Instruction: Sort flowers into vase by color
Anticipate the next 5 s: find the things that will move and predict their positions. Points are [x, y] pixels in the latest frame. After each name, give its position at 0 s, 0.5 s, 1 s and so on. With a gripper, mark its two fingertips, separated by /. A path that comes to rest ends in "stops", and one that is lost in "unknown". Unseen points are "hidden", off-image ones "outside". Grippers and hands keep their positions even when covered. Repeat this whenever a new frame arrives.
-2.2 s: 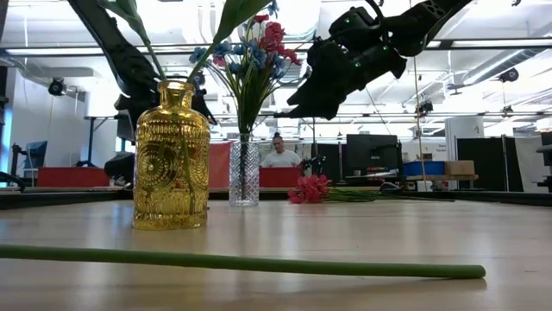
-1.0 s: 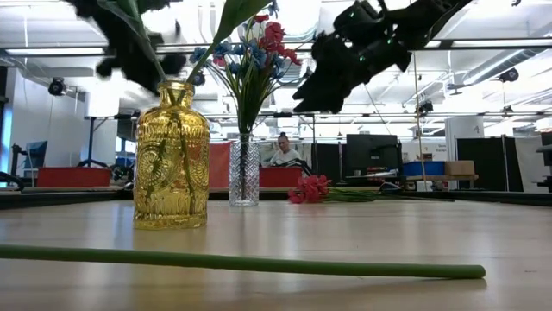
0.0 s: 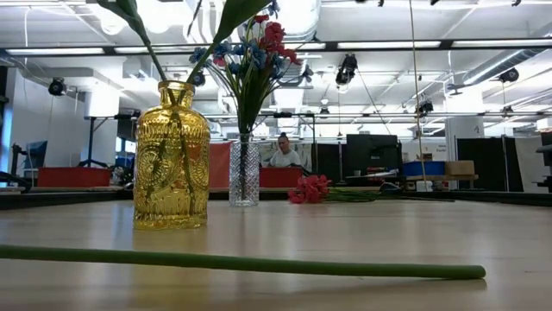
leafy green flower stem: [195, 17] [213, 16] hidden hidden hidden hidden hidden [187, 35] [185, 35] [183, 40] [182, 57]

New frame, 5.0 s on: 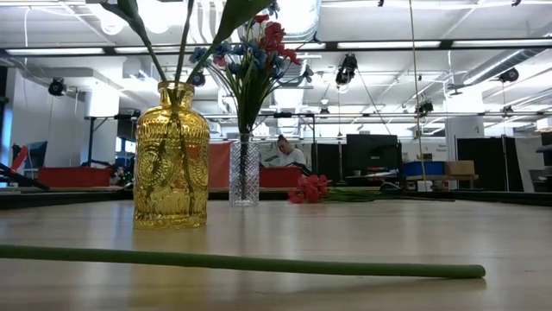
leafy green flower stem: [182, 57] [184, 88] [182, 94] stops
robot's right gripper: outside outside outside outside outside outside outside outside/[22, 169] outside [119, 11]/[120, 12] outside

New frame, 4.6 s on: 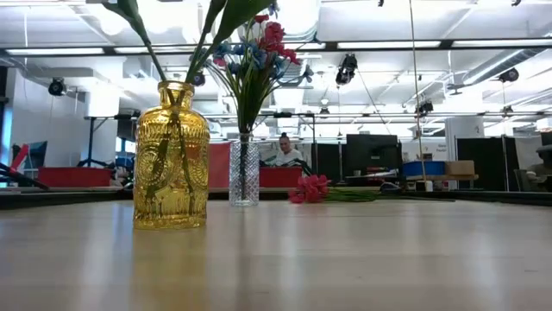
long thick green flower stem: hidden hidden hidden hidden hidden hidden [249, 20] [233, 28] [189, 22] [164, 24] [175, 39]

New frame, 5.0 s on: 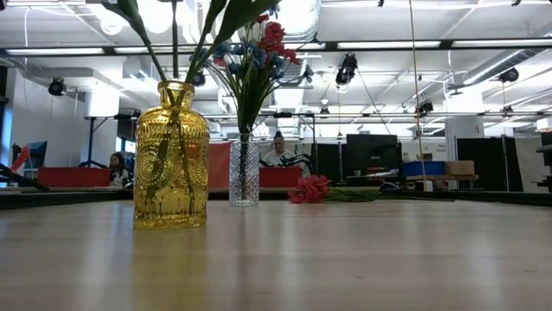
leafy green flower stem: [181, 97] [189, 95] [193, 93] stops
long thick green flower stem: [175, 39] [181, 52] [184, 61] [183, 62] [183, 62] [187, 67] [187, 71] [187, 74] stops
robot's left gripper: outside outside outside outside outside outside outside outside outside [119, 46]/[104, 11] [118, 93]/[111, 66]

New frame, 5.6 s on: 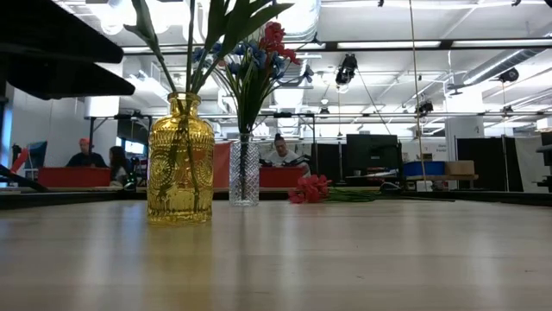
long thick green flower stem: [189, 78] [189, 80] [190, 84] [190, 85] [189, 86] [189, 89] [189, 91] [189, 93] [189, 97] stops
robot's left gripper: [132, 89]/[119, 60] [132, 113]/[125, 97] [132, 124]/[126, 106] [135, 118]/[128, 101] stops

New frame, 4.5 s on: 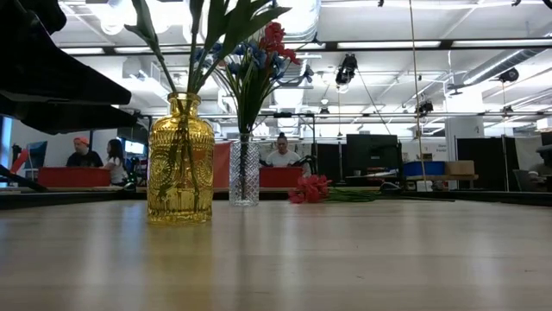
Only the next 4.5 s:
bunch of red flowers: [345, 193] [345, 193] [345, 193] [345, 193] [345, 193] [345, 193] [345, 193] [348, 191] [348, 178] [332, 102]
robot's left gripper: [135, 120]/[128, 100] [134, 121]/[127, 100] [119, 114]/[81, 56] [27, 79]/outside outside outside outside outside outside outside
robot's right gripper: outside outside outside outside [358, 39]/[367, 38] [366, 130]/[376, 132] [370, 192]/[378, 188] [374, 193]/[378, 193] [376, 176]/[376, 176] [349, 106]/[349, 106]

